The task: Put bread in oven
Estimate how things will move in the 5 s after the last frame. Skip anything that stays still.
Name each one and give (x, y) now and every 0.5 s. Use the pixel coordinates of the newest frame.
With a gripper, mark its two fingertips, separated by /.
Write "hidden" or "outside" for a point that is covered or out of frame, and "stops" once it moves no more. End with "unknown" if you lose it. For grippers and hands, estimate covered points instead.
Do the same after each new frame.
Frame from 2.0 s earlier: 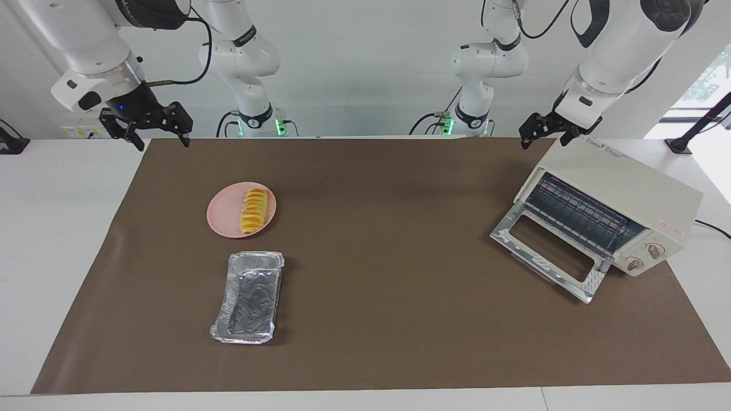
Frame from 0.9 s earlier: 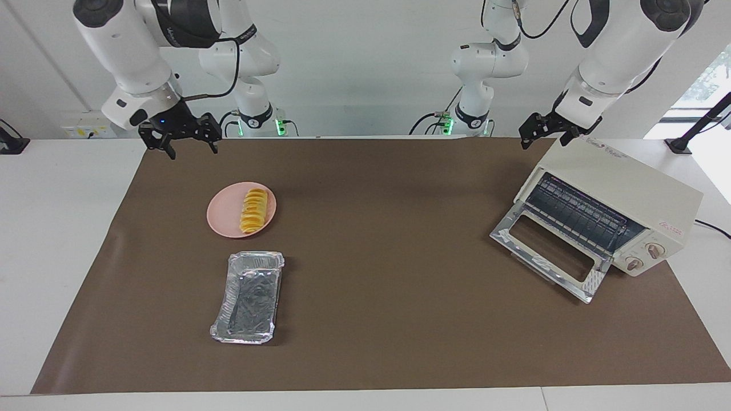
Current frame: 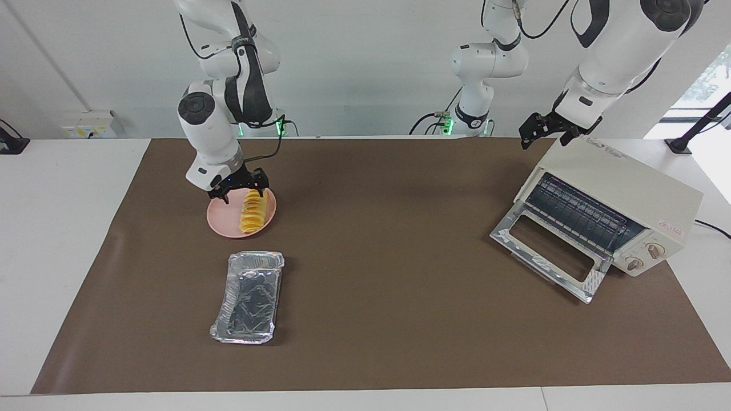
yellow ridged bread: (255, 210) (255, 210) (255, 210) (254, 210) (253, 209) (241, 208) (233, 239) (240, 277) (250, 301) (257, 305) (260, 306)
robot's right gripper: (228, 201)/(260, 195) (237, 213)/(267, 206) (238, 218)/(268, 211) (245, 220)/(261, 216) (251, 218)/(255, 217) (240, 211)/(245, 210) (226, 242)/(231, 241) (231, 289)/(236, 288) (244, 310)/(249, 309) (237, 311)/(258, 308) (218, 297)/(257, 292)

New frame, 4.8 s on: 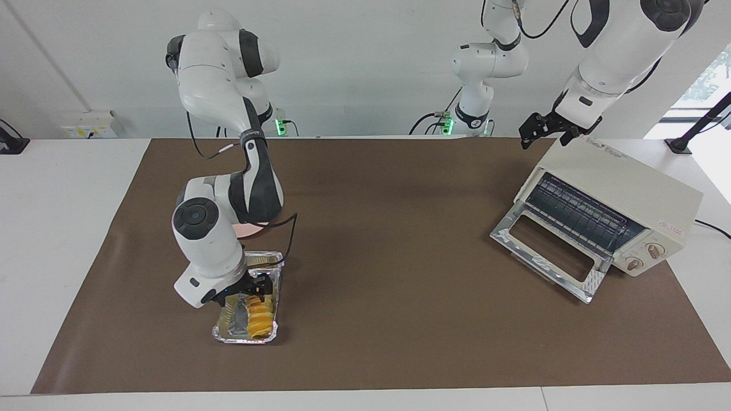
yellow ridged bread: (260, 306) (260, 306) (260, 306) (259, 305) (257, 301) (291, 282) (358, 258) (397, 244) stops
aluminium foil tray: (250, 297) (250, 297) (250, 297) (250, 297) (251, 294) (287, 273) (357, 249) (397, 237) stops
robot's left gripper: (527, 146)/(563, 143) (527, 146)/(563, 143) (527, 146)/(563, 143) (527, 146)/(563, 143) (527, 146)/(563, 143) (527, 146)/(563, 143) (527, 146)/(563, 143) (527, 146)/(563, 143) (527, 146)/(563, 143) (525, 147)/(561, 144) (446, 168)/(484, 168)
robot's right gripper: (224, 303)/(260, 299) (202, 297)/(240, 290) (202, 302)/(238, 294) (218, 297)/(231, 294) (226, 294)/(227, 294) (247, 268)/(247, 268) (338, 236)/(339, 236) (377, 229)/(378, 228) (368, 228)/(380, 227) (332, 222)/(366, 223) (247, 239)/(284, 236)

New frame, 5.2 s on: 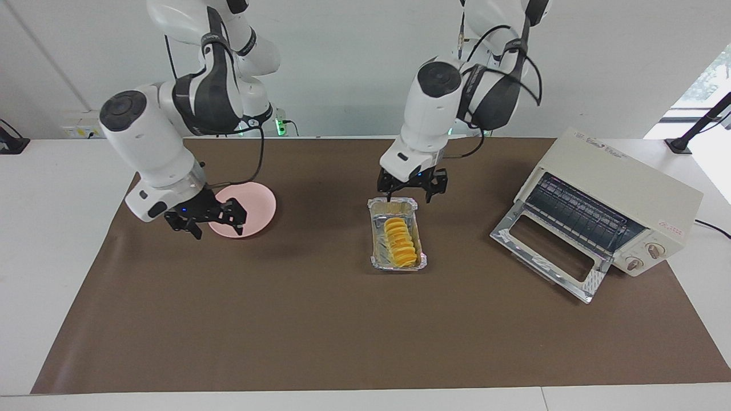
yellow ridged bread: (400, 242) (400, 242) (400, 242) (421, 242) (520, 256) (571, 240) (589, 230) (584, 224) (581, 220) (584, 218) (587, 216)
aluminium foil tray: (396, 234) (396, 234) (396, 234) (419, 235) (513, 247) (563, 236) (581, 229) (580, 224) (578, 221) (581, 218) (586, 217)
robot's left gripper: (393, 198)/(429, 199) (357, 229)/(388, 231) (368, 236)/(378, 237) (389, 233)/(390, 233) (485, 255)/(485, 255) (548, 248)/(549, 247) (561, 238)/(561, 238) (563, 229)/(563, 229) (552, 228)/(553, 228) (560, 225)/(560, 224) (565, 223)/(565, 223)
robot's right gripper: (205, 237)/(243, 233) (156, 187)/(198, 183) (151, 153)/(193, 148) (149, 154)/(192, 149) (149, 153)/(192, 149) (144, 152)/(187, 149) stops

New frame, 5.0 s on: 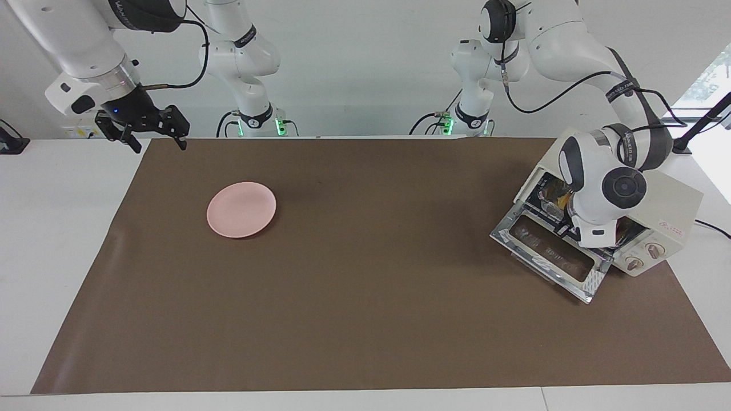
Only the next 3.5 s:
robot's left gripper: (565, 224)/(566, 222) (565, 239)/(588, 221) (569, 202)/(602, 186) (561, 141)/(599, 138) (550, 128)/(588, 128) (541, 133)/(579, 134) (534, 143)/(571, 144) (527, 140)/(564, 142)

